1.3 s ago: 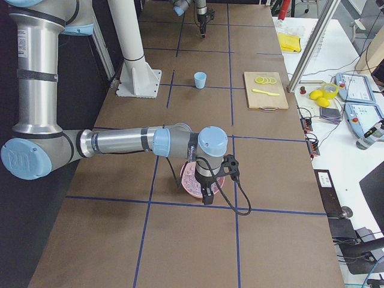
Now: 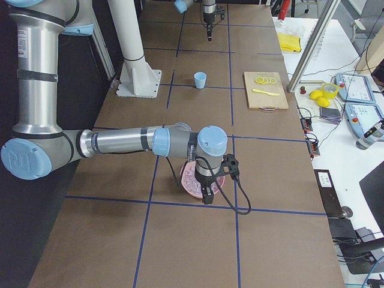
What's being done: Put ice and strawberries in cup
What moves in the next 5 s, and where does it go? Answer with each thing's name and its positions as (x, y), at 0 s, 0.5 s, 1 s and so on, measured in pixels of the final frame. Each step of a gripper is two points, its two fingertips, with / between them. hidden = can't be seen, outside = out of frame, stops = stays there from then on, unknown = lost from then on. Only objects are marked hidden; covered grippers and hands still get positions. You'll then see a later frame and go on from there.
small red strawberry: (209, 40) (206, 52) (202, 64) (200, 78) hidden hidden hidden hidden hidden hidden hidden
robot's left gripper: (210, 39)/(210, 42) (204, 56)/(205, 59) (201, 66)/(201, 69) (200, 65)/(201, 71) (202, 60)/(202, 68) (215, 39)/(211, 47) (225, 13)/(220, 19) outside/(219, 2) outside stops

